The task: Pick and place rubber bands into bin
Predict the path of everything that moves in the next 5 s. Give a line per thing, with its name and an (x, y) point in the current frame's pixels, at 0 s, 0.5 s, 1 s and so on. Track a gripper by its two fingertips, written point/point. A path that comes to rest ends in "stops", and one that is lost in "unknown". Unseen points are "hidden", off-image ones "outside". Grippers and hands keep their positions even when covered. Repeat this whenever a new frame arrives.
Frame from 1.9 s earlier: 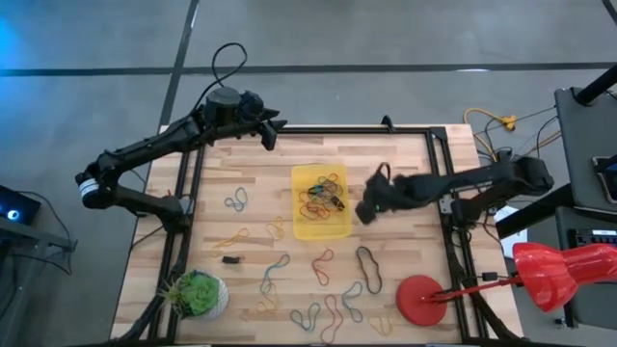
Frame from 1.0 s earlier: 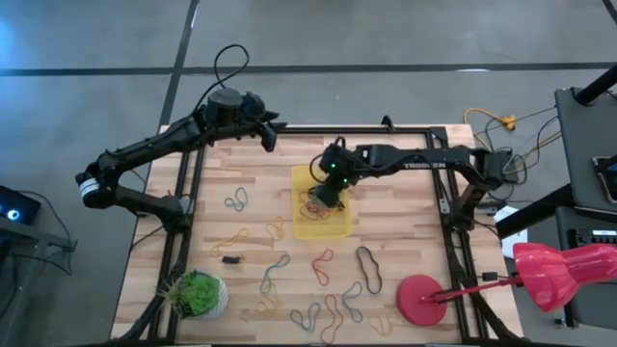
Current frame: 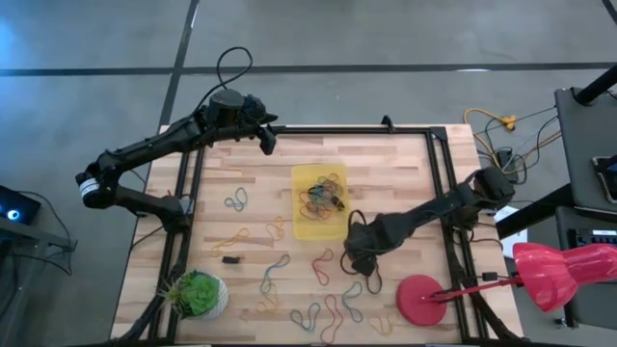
black rubber band: (369, 269) (369, 269) (370, 269) hidden hidden hidden (320, 225) stops
blue rubber band: (236, 200) (236, 200) (236, 200) (236, 200) (236, 200) (236, 200) (236, 200) (236, 200) (236, 200) (239, 198) (255, 183)
robot's left gripper: (277, 118)/(284, 126) (277, 118)/(284, 126) (278, 117)/(284, 125) (278, 117)/(284, 125) (269, 133)/(275, 141) (254, 153)/(259, 162) (235, 173)/(243, 178) (227, 187)/(234, 192) (234, 190)/(241, 195) (244, 192)/(245, 193) (272, 167)/(272, 167)
robot's right gripper: (365, 256)/(370, 245) (372, 255)/(377, 247) (367, 242)/(368, 242) (339, 193)/(339, 193) (313, 193)/(313, 193) (322, 211)/(323, 210) (334, 218)/(337, 204) (353, 212)/(358, 198) stops

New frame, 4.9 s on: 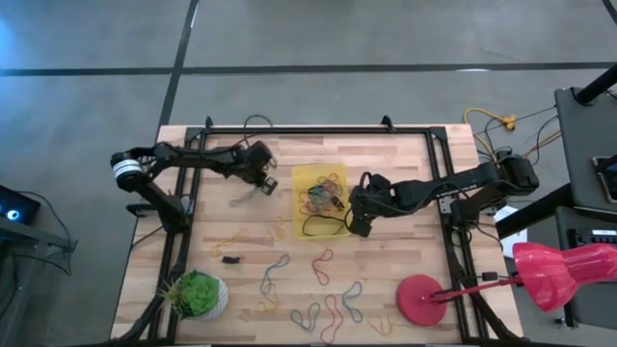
blue rubber band: (246, 194) (289, 139) (295, 168) (292, 175) (291, 176) (291, 176) (291, 174) (295, 168) (307, 181) (313, 190) (314, 195)
robot's left gripper: (265, 178)/(265, 178) (287, 136)/(287, 136) (318, 157)/(318, 157) (279, 156)/(280, 159) (281, 170)/(284, 180) (287, 169)/(288, 179) (291, 171)/(291, 176) (297, 152)/(297, 152) (314, 177)/(315, 179) (285, 185)/(286, 197) (280, 215)/(276, 223)
robot's right gripper: (353, 212)/(359, 199) (367, 211)/(374, 199) (370, 207)/(378, 195) (370, 209)/(377, 197) (370, 211)/(377, 199) (370, 211)/(377, 199) (370, 211)/(377, 199) (370, 209)/(378, 197) (371, 208)/(378, 196) stops

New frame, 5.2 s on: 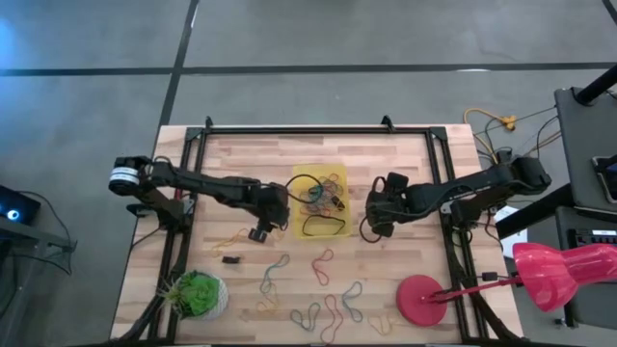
yellow rubber band: (276, 228) (276, 228) (276, 228) hidden hidden hidden hidden (322, 190) stops
robot's left gripper: (283, 217)/(279, 226) (284, 225)/(280, 233) (274, 232)/(274, 232) (283, 197)/(283, 197) (316, 193)/(316, 193) (327, 186)/(327, 186) (326, 179)/(326, 186) (257, 199)/(258, 209) (240, 225)/(243, 235) (238, 228)/(240, 237) (235, 228)/(237, 236)

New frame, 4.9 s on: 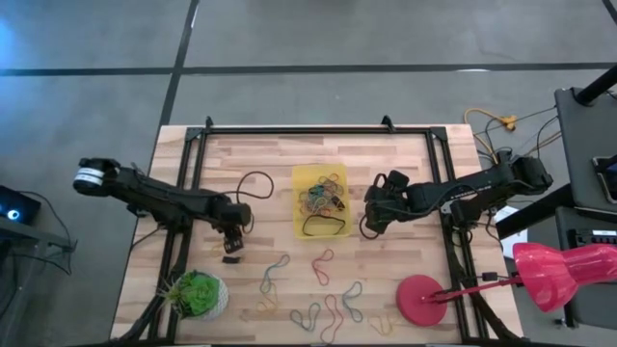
yellow rubber band: (230, 242) (231, 240) (258, 228) (291, 213) (318, 201) stops
robot's left gripper: (235, 229)/(238, 238) (241, 226)/(241, 226) (265, 197)/(265, 197) (311, 157)/(311, 157) (321, 195)/(321, 197) (278, 197)/(277, 209) (237, 249)/(235, 261) (237, 255)/(238, 268) (235, 259)/(236, 266) (242, 247)/(242, 247) (271, 190)/(271, 190)

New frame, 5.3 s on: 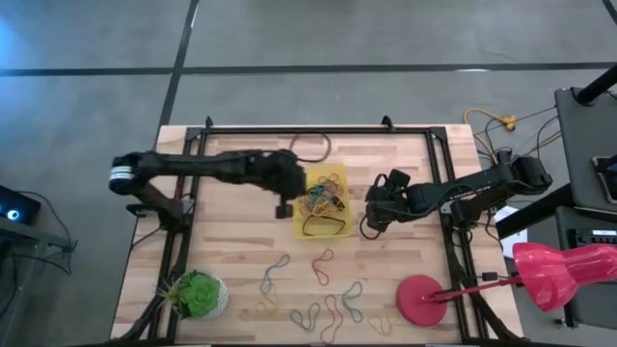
robot's left gripper: (305, 193)/(305, 193) (294, 202)/(293, 213) (272, 247)/(271, 260) (274, 252)/(276, 264) (270, 261)/(273, 273) (270, 261)/(272, 270) (274, 267)/(274, 268) (285, 253)/(285, 253) (305, 224)/(305, 224) (321, 182)/(321, 182) (312, 203)/(314, 215)
robot's right gripper: (373, 202)/(379, 189) (373, 203)/(379, 191) (373, 204)/(379, 191) (369, 204)/(376, 191) (371, 204)/(377, 191) (368, 207)/(376, 195) (367, 216)/(375, 204) (367, 225)/(375, 214) (363, 244)/(371, 233) (364, 252)/(372, 242) (363, 249)/(371, 238)

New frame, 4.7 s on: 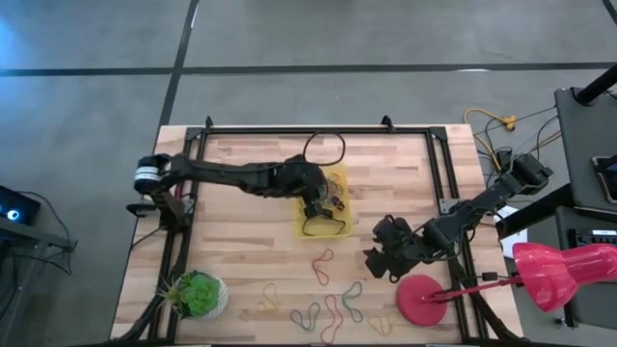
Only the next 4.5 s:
yellow rubber band: (268, 299) (268, 299) (268, 299) hidden hidden hidden hidden hidden (314, 196) (314, 196)
robot's left gripper: (320, 184)/(322, 188) (289, 230)/(287, 244) (272, 297)/(267, 311) (275, 301)/(271, 315) (274, 304)/(273, 309) (279, 287)/(279, 287) (311, 225)/(311, 225) (318, 186)/(319, 186) (314, 216)/(314, 228) (294, 244)/(296, 257)
robot's right gripper: (364, 252)/(372, 242) (362, 245)/(369, 234) (359, 243)/(366, 231) (359, 243)/(366, 231) (359, 243)/(366, 231) (360, 243)/(367, 231) (359, 241)/(367, 229) (359, 238)/(367, 227) (356, 243)/(361, 229) (332, 274)/(331, 259)

